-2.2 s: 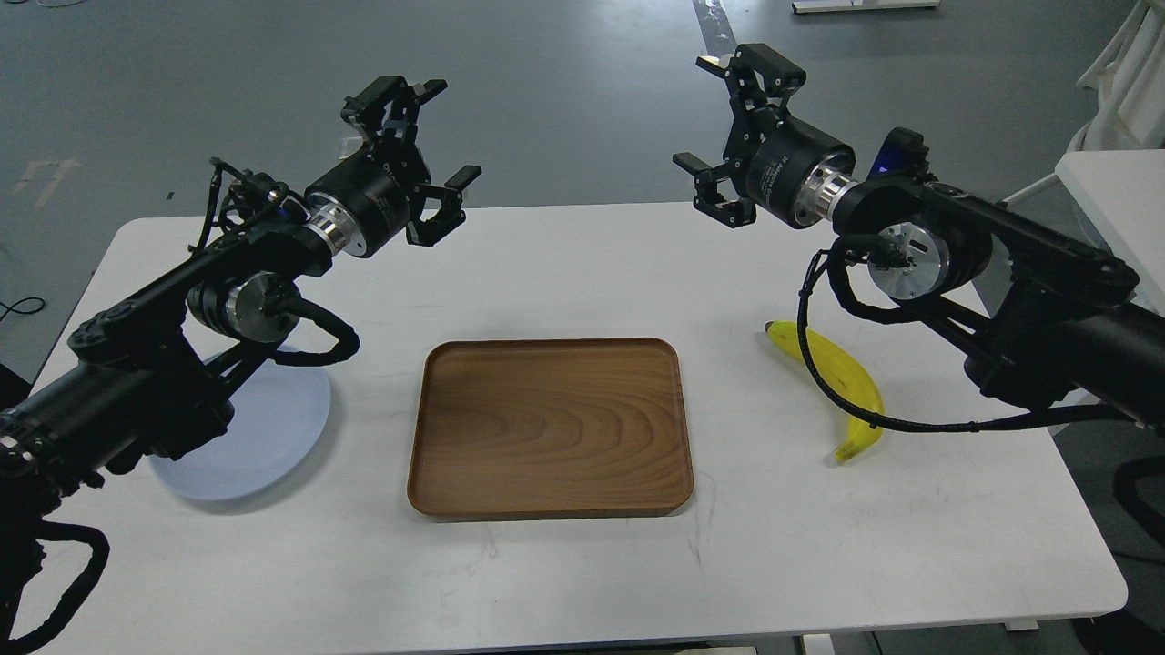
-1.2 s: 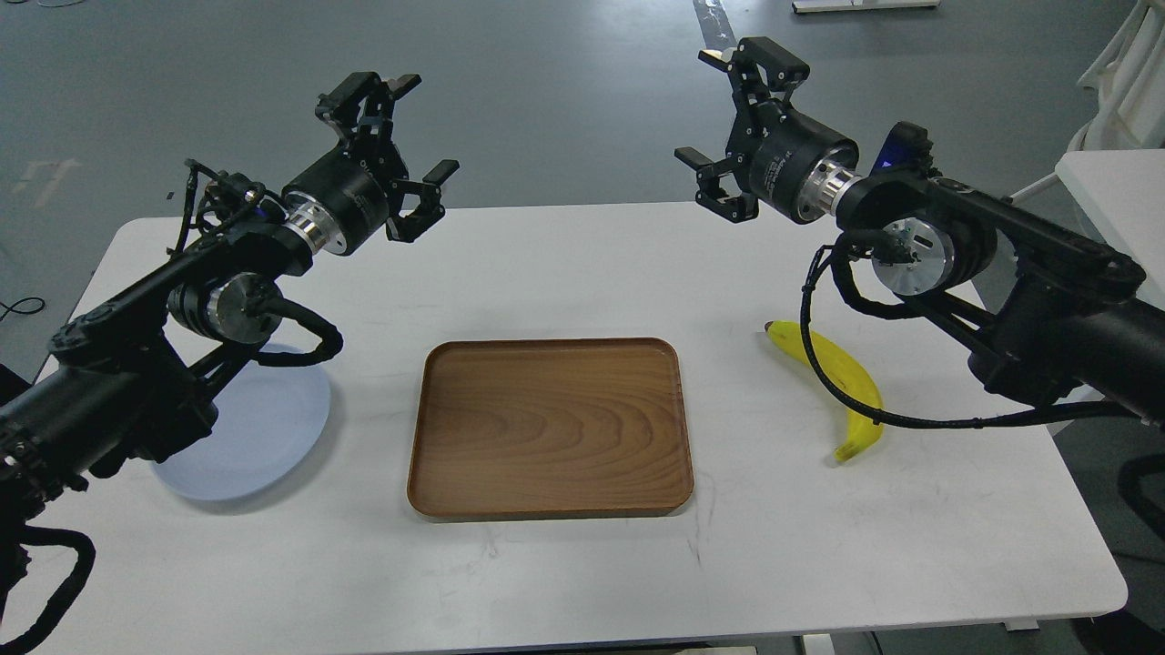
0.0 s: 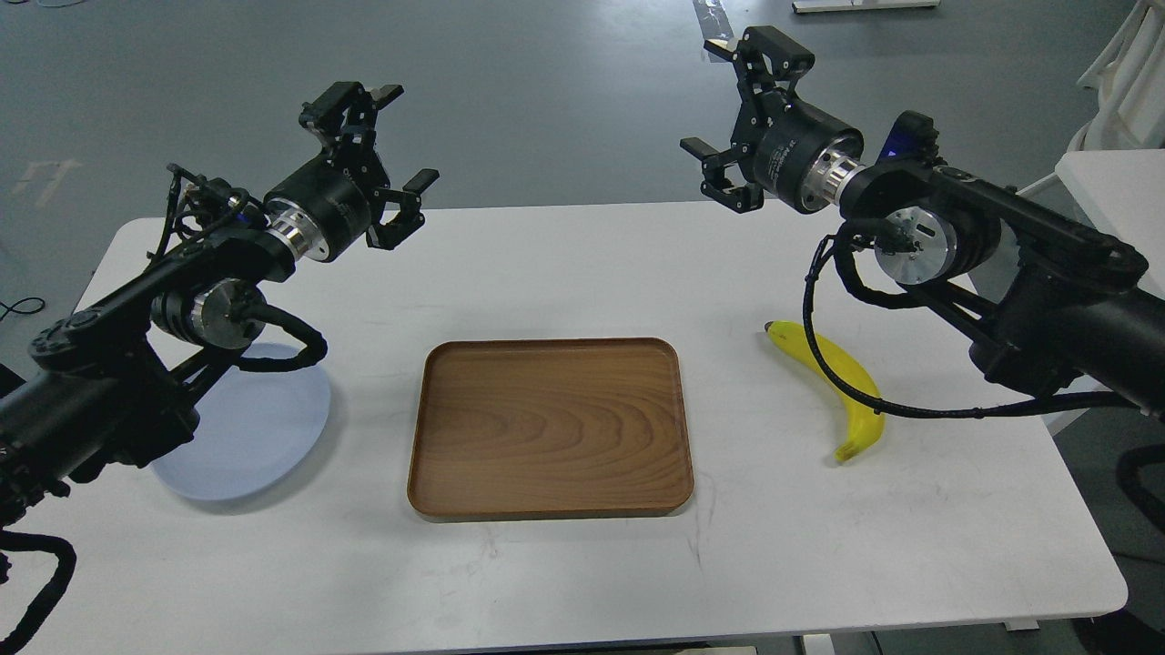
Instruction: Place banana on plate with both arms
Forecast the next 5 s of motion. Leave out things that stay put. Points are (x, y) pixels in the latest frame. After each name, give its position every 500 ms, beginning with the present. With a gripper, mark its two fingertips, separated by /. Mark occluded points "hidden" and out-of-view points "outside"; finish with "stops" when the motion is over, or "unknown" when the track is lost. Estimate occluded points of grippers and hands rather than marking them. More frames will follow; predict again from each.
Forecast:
light blue plate: (240, 422) (240, 422) (240, 422) (240, 422) (240, 422) (240, 422) (239, 422) (271, 393) (321, 348) (497, 360) (558, 391)
robot's left gripper: (391, 83)/(427, 160) (422, 93)/(377, 123) (304, 241)/(242, 233) (235, 331)/(170, 323) (213, 378)/(147, 373) (207, 404)/(157, 402) (169, 422)/(169, 422) (168, 413)/(168, 413) (257, 323)/(257, 323) (443, 322)/(443, 322) (517, 353)/(517, 353)
robot's right gripper: (715, 40)/(689, 131) (717, 24)/(690, 117) outside/(673, 30) outside outside outside outside outside outside outside outside/(695, 5)

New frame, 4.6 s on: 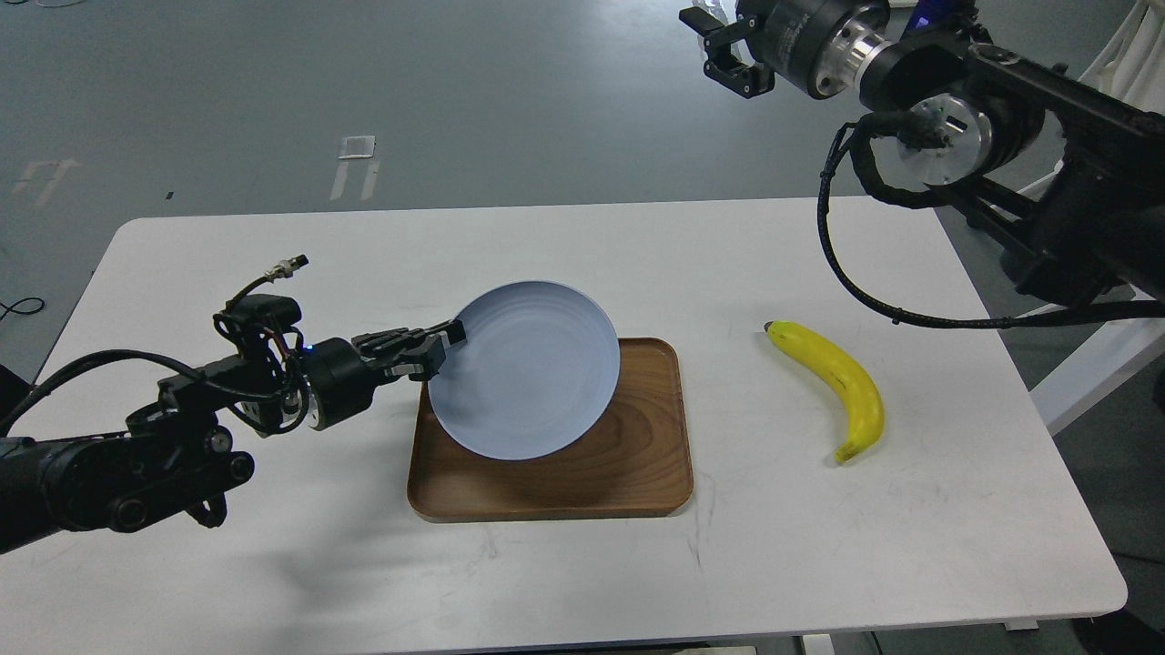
light blue plate: (524, 369) (571, 400) (582, 419) stops
yellow banana: (837, 382) (837, 382) (837, 382) (837, 382) (837, 382) (837, 382) (837, 382) (837, 382) (832, 372) (697, 332) (614, 384)
robot's left gripper: (479, 336)/(479, 336) (524, 352)/(523, 352) (540, 329)/(492, 317) (405, 21)/(433, 104) (372, 27)/(418, 111) (374, 42)/(418, 125) (345, 23)/(394, 107) (339, 21)/(390, 106) (338, 23)/(389, 107) (338, 25)/(386, 109) (315, 13)/(366, 98)
robot's right gripper: outside/(691, 1) outside/(697, 7) outside/(714, 7) outside/(762, 82) (857, 66)/(854, 149) (894, 313)/(961, 301) (825, 367)/(880, 354) (837, 368)/(876, 359) (836, 368)/(839, 367) (701, 324)/(704, 322) (613, 380)/(615, 377)

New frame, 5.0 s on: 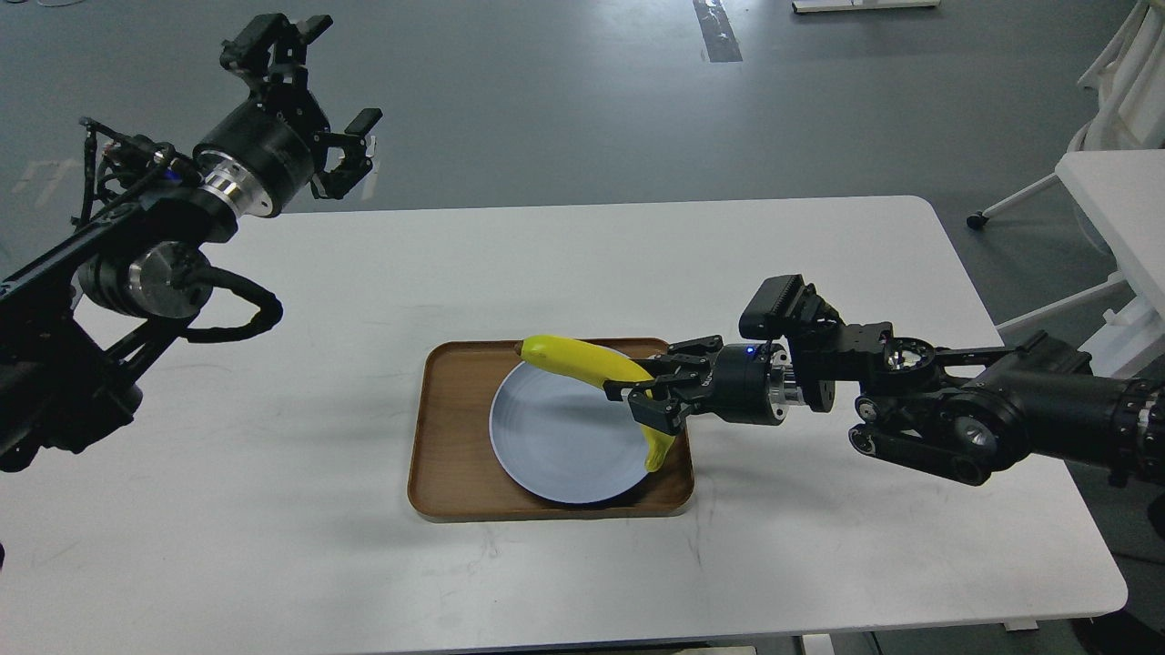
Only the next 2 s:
yellow banana: (612, 386) (604, 399) (596, 411) stops
robot's left gripper: (315, 13)/(365, 98) (300, 11)/(352, 96) (300, 18)/(352, 102) (318, 52)/(370, 131) (316, 81)/(369, 157)
robot's right gripper: (612, 381)/(614, 378) (595, 404)/(634, 362) (592, 129)/(630, 165) outside/(687, 78) outside/(684, 90)

